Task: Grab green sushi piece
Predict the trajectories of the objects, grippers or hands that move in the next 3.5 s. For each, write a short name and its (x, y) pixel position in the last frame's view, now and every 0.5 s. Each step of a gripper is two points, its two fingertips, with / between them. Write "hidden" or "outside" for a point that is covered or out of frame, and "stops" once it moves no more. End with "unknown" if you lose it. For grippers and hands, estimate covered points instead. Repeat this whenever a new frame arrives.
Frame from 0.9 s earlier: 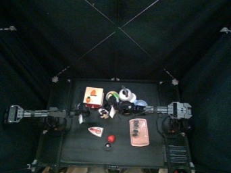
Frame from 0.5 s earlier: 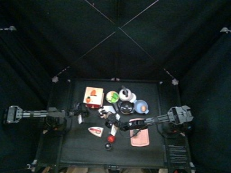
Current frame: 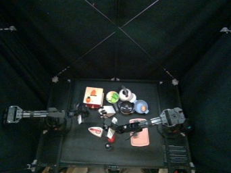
right gripper: (103, 129)/(106, 123) (102, 133)/(105, 126) (102, 133)/(105, 127) (113, 131)/(117, 125) (130, 128)/(136, 124) (134, 125)/(142, 123) stops

